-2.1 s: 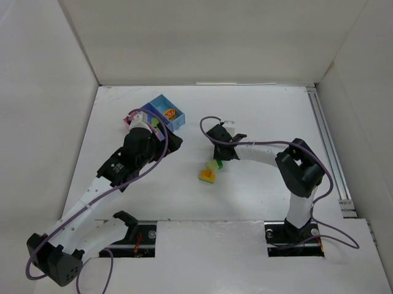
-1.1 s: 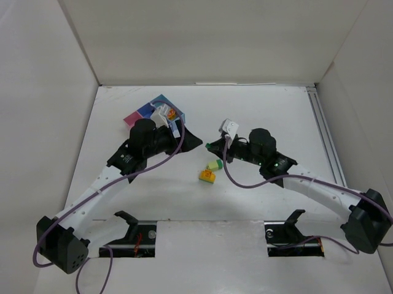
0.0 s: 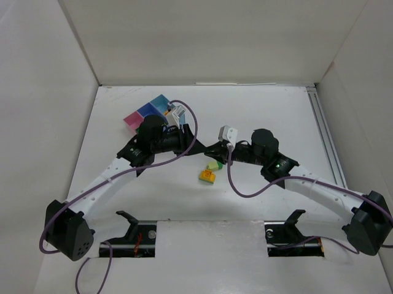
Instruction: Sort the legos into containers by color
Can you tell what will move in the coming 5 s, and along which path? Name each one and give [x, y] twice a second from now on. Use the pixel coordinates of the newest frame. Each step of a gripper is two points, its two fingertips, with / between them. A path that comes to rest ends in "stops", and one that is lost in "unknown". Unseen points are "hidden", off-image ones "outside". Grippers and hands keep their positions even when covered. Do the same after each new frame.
robot's left gripper: [203, 148]/[207, 148] [205, 149]/[207, 149] [202, 139]/[203, 139] [169, 116]/[171, 115] [142, 117]/[144, 115] [141, 123]/[142, 122] [141, 123]/[143, 122] [142, 123]/[144, 122] [142, 124]/[145, 122] [139, 128]/[150, 120] [150, 133]/[171, 122]
robot's right gripper: [204, 153]/[205, 149] [204, 153]/[205, 149] [201, 159]/[207, 139] [213, 141]/[226, 126] [229, 126]/[245, 118] [234, 121]/[250, 113] [234, 120]/[251, 112] [233, 120]/[250, 112] [232, 121]/[248, 112] [230, 126]/[246, 116] [212, 157]/[226, 142]

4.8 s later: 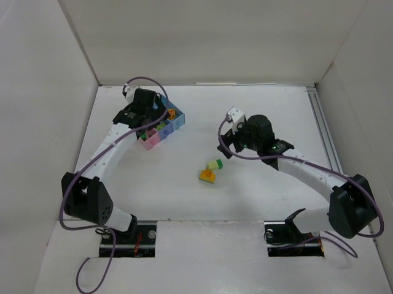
dark green lego brick: [219, 164] hidden hidden hidden hidden hidden [209, 145] [208, 143] [208, 143] [210, 140] hidden
lime green lego brick: [214, 165] [214, 165] [214, 165] hidden hidden [203, 145] [204, 145] [203, 143] [203, 143] [198, 142] hidden
thin lime green lego plate: [209, 167] [209, 167] [209, 167] hidden [203, 165] [200, 145] [200, 146] [198, 143] [199, 143] [195, 142] hidden
robot's left gripper: [146, 128]/[166, 115] [152, 147]/[174, 137] [151, 146]/[173, 138] [150, 147]/[172, 138] [150, 146]/[172, 138] [175, 140]/[194, 139] [188, 142]/[202, 144] [194, 144]/[202, 145] [196, 141]/[201, 141] [192, 140]/[197, 140] [169, 131]/[176, 129]
robot's right gripper: [217, 147]/[231, 133] [221, 166]/[232, 150] [221, 172]/[225, 153] [217, 168]/[217, 154] [213, 166]/[213, 159] [209, 146]/[210, 138] [205, 149]/[207, 140] [204, 147]/[206, 138] [203, 148]/[205, 139] [209, 144]/[213, 135] [209, 140]/[213, 132]

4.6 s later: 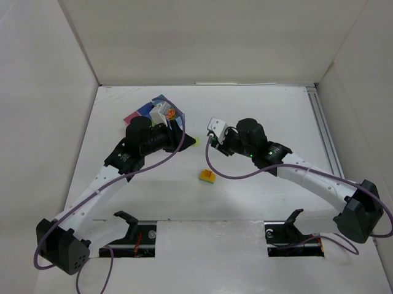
dark green lego brick: [211, 140] hidden hidden hidden hidden hidden hidden hidden [147, 137] [147, 137] hidden
lime green lego brick: [196, 142] hidden hidden hidden hidden hidden hidden hidden hidden [163, 130] [190, 131]
thin lime green lego plate: [193, 142] hidden hidden hidden hidden hidden hidden hidden hidden [160, 130] [186, 131]
robot's left gripper: [189, 139]/[195, 140] [159, 130]/[165, 126] [132, 138]/[138, 132] [131, 138]/[137, 133] [132, 137]/[138, 132] [130, 136]/[136, 130] [129, 135]/[135, 130] [128, 136]/[134, 130] [129, 136]/[135, 130] [164, 126]/[170, 124] [186, 127]/[191, 128]
robot's right gripper: [213, 144]/[216, 136] [203, 135]/[207, 127] [167, 122]/[171, 115] [152, 115]/[156, 109] [153, 115]/[157, 109] [144, 123]/[148, 117] [140, 127]/[144, 120] [139, 131]/[145, 120] [153, 140]/[158, 127] [189, 147]/[191, 128] [192, 144]/[198, 123]

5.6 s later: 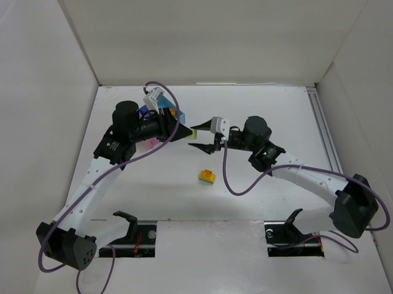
lime green lego brick: [193, 134] [198, 134] [208, 130] hidden hidden hidden hidden hidden [221, 119] [203, 116] [186, 114]
thin lime green lego plate: [189, 134] [185, 133] [172, 125] [165, 114] [162, 105] [161, 103] [162, 106] [159, 110] [157, 114] [156, 118] [156, 121]
robot's left gripper: [187, 130]/[192, 131] [186, 132]/[190, 132] [172, 123]/[178, 122] [155, 115]/[161, 111] [156, 96]/[162, 92] [158, 100]/[164, 97] [158, 105]/[164, 102] [154, 111]/[160, 108] [152, 113]/[159, 110] [146, 116]/[163, 107] [139, 123]/[158, 110]
robot's right gripper: [187, 143]/[190, 129] [189, 139]/[190, 130] [206, 135]/[209, 127] [210, 130]/[214, 123] [217, 117]/[223, 111] [222, 115]/[228, 110] [223, 115]/[228, 110] [221, 118]/[226, 112] [220, 119]/[225, 113] [219, 119]/[224, 114] [202, 115]/[206, 109]

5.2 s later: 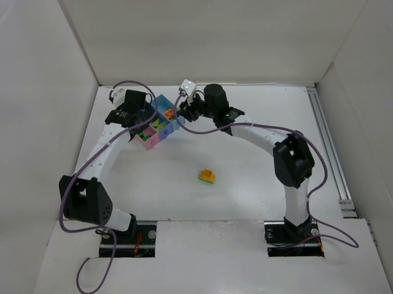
lime green lego brick: [178, 113] hidden hidden hidden hidden [154, 123] [154, 123] [154, 123] hidden hidden hidden
small orange-yellow lego: [208, 173] [208, 173] [208, 173] [208, 173] [208, 173] [208, 173] [208, 173] hidden [221, 139] [223, 144] [223, 144]
yellow lego with green base: [207, 177] [207, 177] [207, 177] [207, 177] [207, 177] [207, 177] [207, 177] [207, 156] [223, 143] [229, 145] [229, 145]
robot's left gripper: [134, 133]/[152, 119] [130, 142]/[149, 127] [132, 140]/[152, 127] [177, 149]/[200, 147] [204, 170]/[219, 173] [201, 170]/[215, 173] [205, 173]/[212, 174] [204, 154]/[211, 154] [216, 135]/[222, 136] [219, 139]/[224, 141] [219, 138]/[224, 141]
robot's right gripper: [178, 112]/[181, 105] [154, 118]/[157, 112] [151, 123]/[159, 110] [217, 106]/[232, 97] [240, 123]/[257, 117] [241, 124]/[259, 118] [241, 124]/[259, 118] [240, 133]/[258, 125] [223, 163]/[231, 141] [223, 158]/[231, 137] [225, 157]/[234, 136]

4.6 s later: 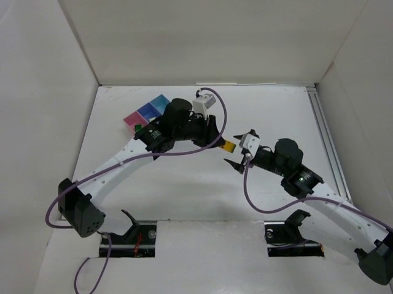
small orange-yellow lego: [223, 145] [223, 143] [223, 145] [223, 142] [201, 124] hidden hidden [164, 106] [168, 107] [169, 113] hidden
yellow lego with green base: [229, 146] [228, 145] [229, 146] [228, 144] [232, 148] [236, 145] [239, 133] [246, 128] [248, 127] [240, 133] [232, 141]
robot's left gripper: [219, 139]/[224, 141] [219, 139]/[224, 141] [220, 140]/[225, 142] [220, 138]/[225, 140] [197, 121]/[202, 122] [174, 116]/[181, 115] [165, 105]/[170, 103] [160, 105]/[166, 103] [163, 104]/[170, 102] [162, 111]/[178, 107] [199, 120]/[214, 132]
robot's right gripper: [223, 158]/[233, 137] [224, 157]/[233, 136] [221, 152]/[229, 134] [221, 147]/[225, 138] [227, 152]/[230, 143] [231, 148]/[235, 140] [235, 136]/[240, 129] [242, 131]/[248, 125] [245, 130]/[251, 125] [236, 136]/[241, 129] [225, 148]/[225, 139]

